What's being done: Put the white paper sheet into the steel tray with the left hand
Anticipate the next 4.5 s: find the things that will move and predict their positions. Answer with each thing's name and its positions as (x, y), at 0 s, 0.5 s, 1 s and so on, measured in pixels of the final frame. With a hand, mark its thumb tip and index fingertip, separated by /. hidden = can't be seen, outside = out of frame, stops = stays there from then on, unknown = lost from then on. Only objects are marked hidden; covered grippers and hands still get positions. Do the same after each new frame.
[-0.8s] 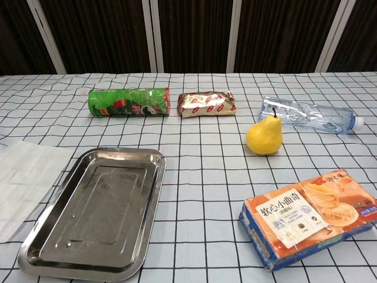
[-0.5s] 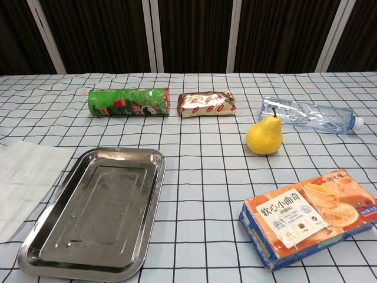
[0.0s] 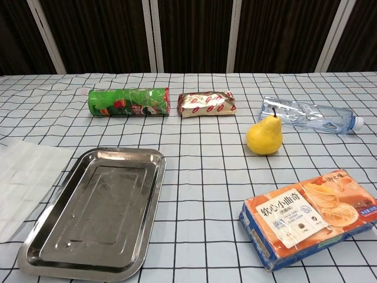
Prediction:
white paper sheet: (19, 186) (19, 186) (19, 186) (26, 185) (25, 152) (72, 136) (97, 171) (106, 203) (105, 210) (105, 211)
left robot hand: outside outside outside outside outside (47, 121)/(49, 117) (50, 174)/(53, 169) (50, 222)/(72, 200) (30, 239)/(86, 177) (5, 246)/(72, 162)

